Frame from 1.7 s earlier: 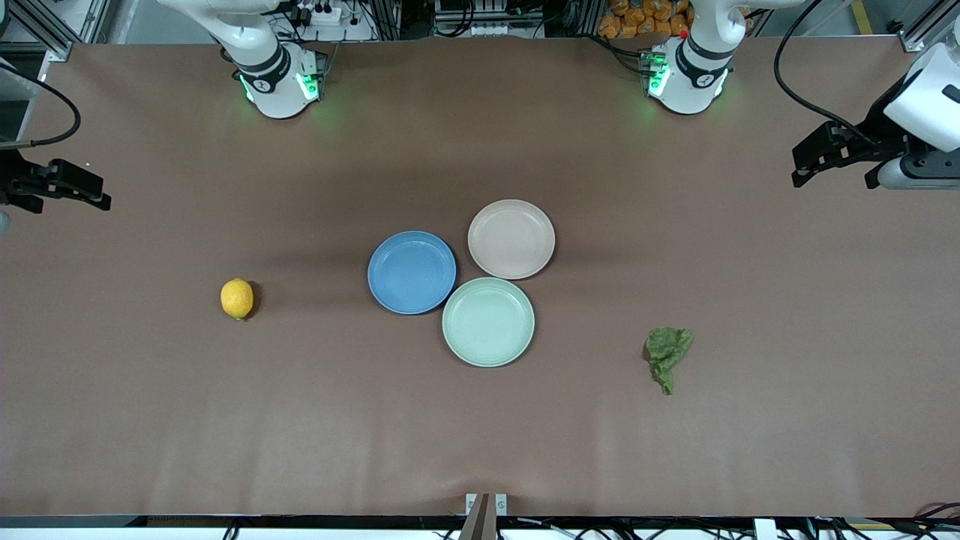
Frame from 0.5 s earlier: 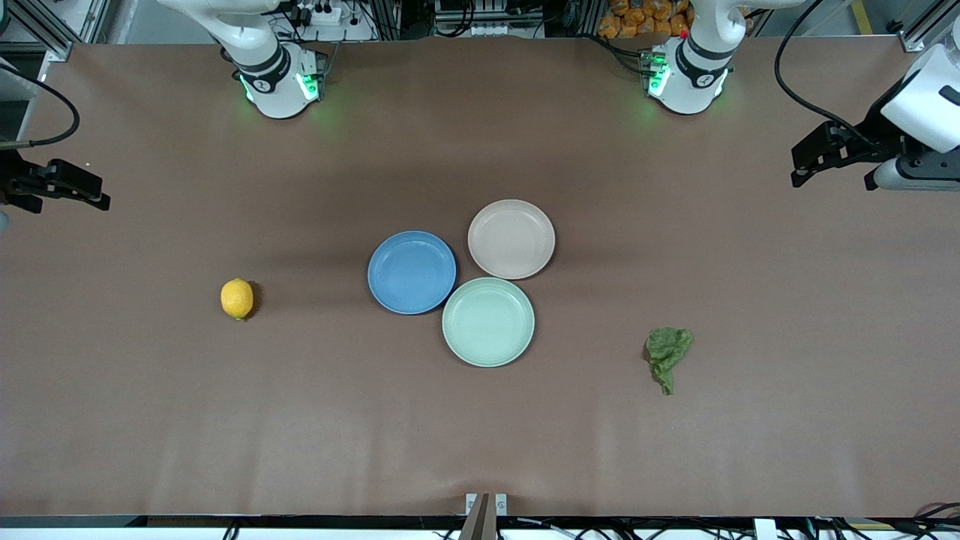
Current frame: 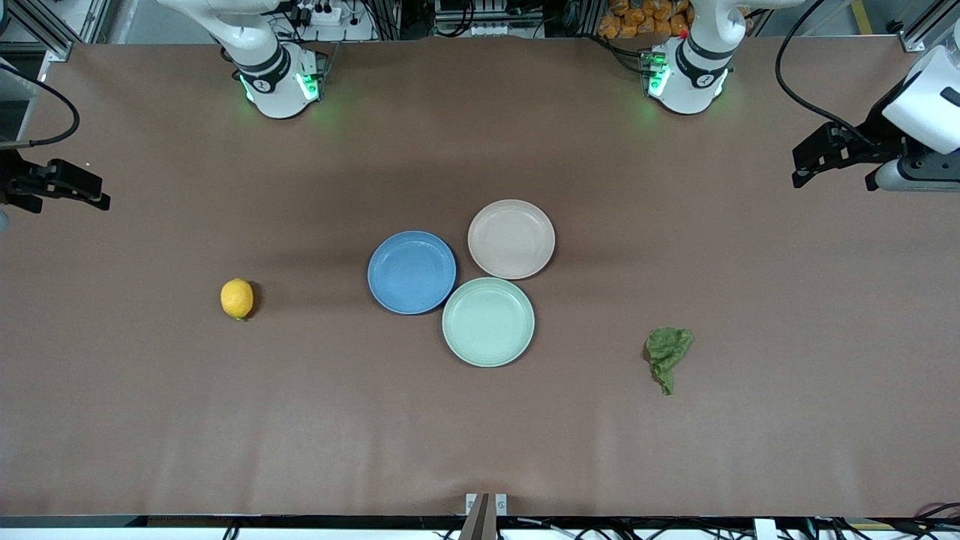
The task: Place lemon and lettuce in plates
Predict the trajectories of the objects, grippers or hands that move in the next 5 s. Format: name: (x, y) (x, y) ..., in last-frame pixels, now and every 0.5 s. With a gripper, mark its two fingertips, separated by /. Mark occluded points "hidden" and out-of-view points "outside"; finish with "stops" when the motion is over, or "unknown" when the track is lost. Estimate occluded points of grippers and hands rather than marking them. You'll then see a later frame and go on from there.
robot's left gripper: (797, 183)/(863, 186) (797, 184)/(863, 186) (791, 188)/(857, 191) (762, 224)/(822, 226) (742, 271)/(796, 272) (719, 309)/(769, 311) (712, 314)/(760, 328) (680, 330)/(723, 349) (646, 343)/(685, 363) (644, 345)/(682, 367) (641, 346)/(677, 367)
robot's right gripper: (43, 207)/(106, 204) (43, 207)/(106, 204) (44, 207)/(106, 204) (44, 207)/(106, 204) (45, 208)/(107, 205) (65, 226)/(124, 223) (96, 255)/(150, 252) (146, 280)/(194, 277) (180, 295)/(223, 292) (197, 302)/(238, 299) (208, 304)/(248, 301)

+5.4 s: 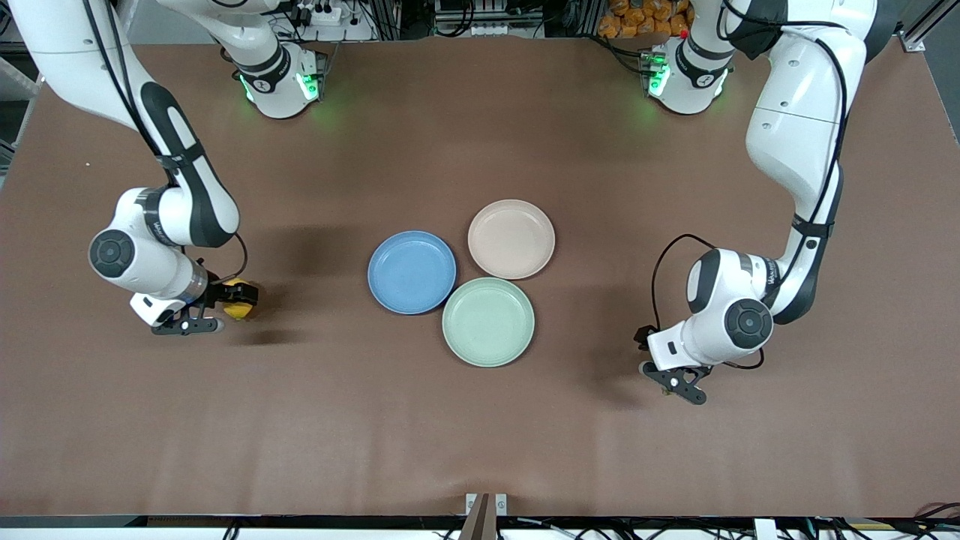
yellow lemon: (237, 299) (237, 299) (237, 299) (236, 299) (235, 299) (240, 301) (271, 299) (308, 295) (358, 282) (385, 273) (397, 274)
robot's left gripper: (641, 347)/(677, 367) (642, 348)/(678, 368) (643, 351)/(677, 370) (652, 358)/(664, 365) (659, 362)/(661, 363) (665, 361)/(667, 362) (620, 340)/(622, 340) (584, 306)/(585, 306) (523, 255)/(524, 255) (506, 238)/(508, 238) (503, 238)/(509, 238)
robot's right gripper: (214, 304)/(253, 301) (225, 305)/(262, 302) (227, 305)/(264, 303) (229, 306)/(252, 303) (230, 305)/(253, 302) (236, 308)/(259, 304) (260, 308)/(282, 305) (303, 301)/(327, 298) (350, 285)/(374, 283) (377, 275)/(401, 275) (394, 277)/(417, 276)

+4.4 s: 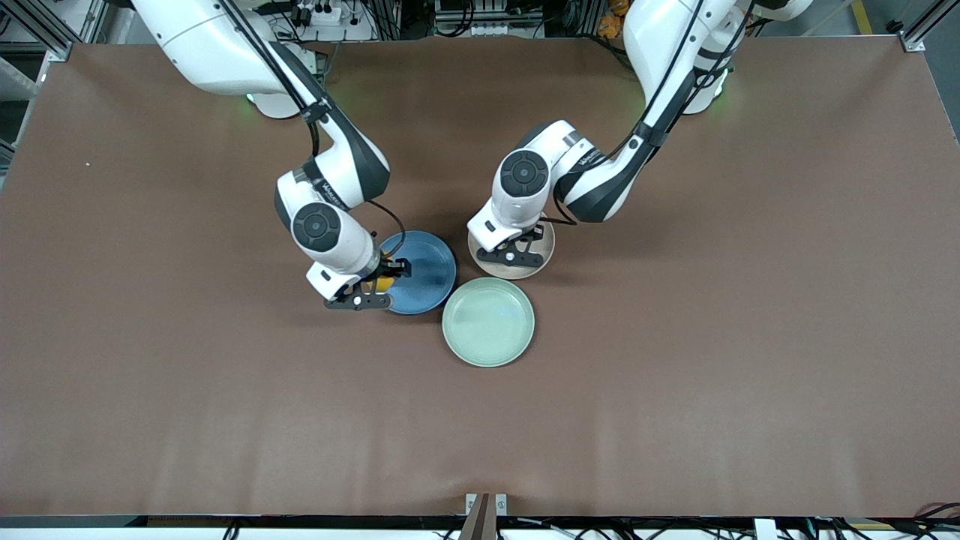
yellow lemon: (382, 273) (395, 274) (407, 274) stops
robot's left gripper: (506, 239)/(508, 239) (505, 237)/(509, 237) (489, 234)/(517, 236) (488, 246)/(528, 247) (530, 297)/(573, 295) (596, 332)/(642, 332) (626, 326)/(673, 323) (640, 282)/(687, 280) (686, 248)/(737, 251) (709, 244)/(763, 246) (732, 220)/(791, 223)
robot's right gripper: (373, 276)/(397, 275) (392, 276)/(416, 276) (402, 278)/(424, 278) (403, 280)/(426, 279) (393, 281)/(430, 281) (390, 284)/(427, 284) (378, 288)/(417, 292) (342, 295)/(384, 298) (280, 315)/(326, 311) (210, 312)/(258, 305) (141, 301)/(193, 293)

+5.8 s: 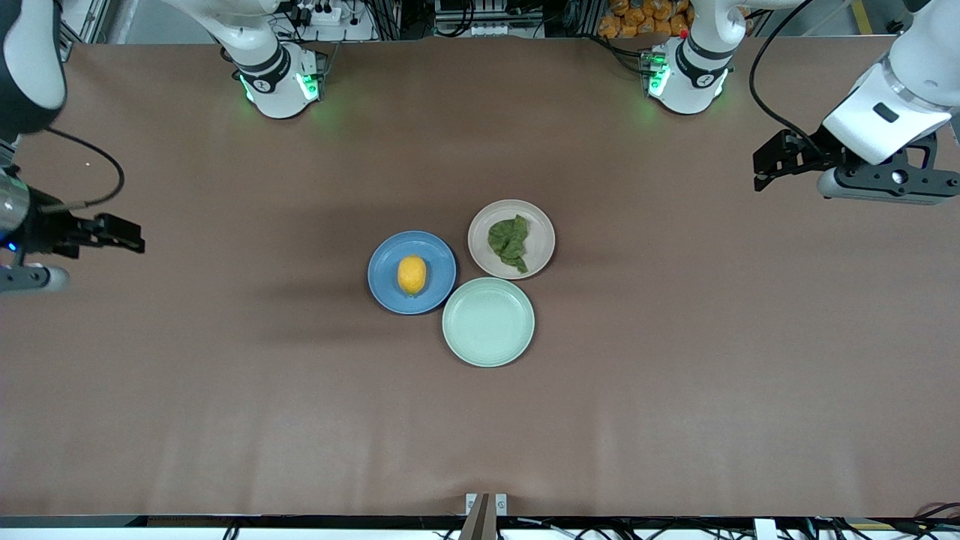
robot's left gripper: (758, 187)/(821, 193) (760, 187)/(823, 194) (765, 191)/(828, 198) (765, 192)/(829, 198) (773, 191)/(838, 197) stops
robot's right gripper: (81, 253)/(141, 248) (65, 219)/(128, 215) (60, 192)/(124, 188) (50, 190)/(110, 188) (55, 196)/(116, 193) stops

